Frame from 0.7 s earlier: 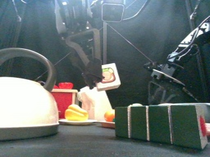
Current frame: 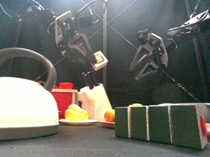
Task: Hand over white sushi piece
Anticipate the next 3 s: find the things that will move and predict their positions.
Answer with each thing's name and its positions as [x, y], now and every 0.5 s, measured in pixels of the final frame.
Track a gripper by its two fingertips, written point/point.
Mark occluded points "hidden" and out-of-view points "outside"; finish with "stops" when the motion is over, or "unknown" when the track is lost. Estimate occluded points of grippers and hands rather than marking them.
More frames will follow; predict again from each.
white sushi piece: [98, 61] [92, 51] [92, 51] [93, 53] [93, 54] stops
left gripper: [95, 62]/[91, 67] [90, 52]/[86, 56] [90, 53]/[86, 56] [91, 54]/[87, 57] [91, 56]/[87, 58] stops
right gripper: [131, 68]/[136, 79] [116, 50]/[119, 64] [103, 41]/[103, 58] [94, 44]/[98, 60] [92, 47]/[98, 62] [92, 53]/[97, 59] [92, 54]/[97, 59]

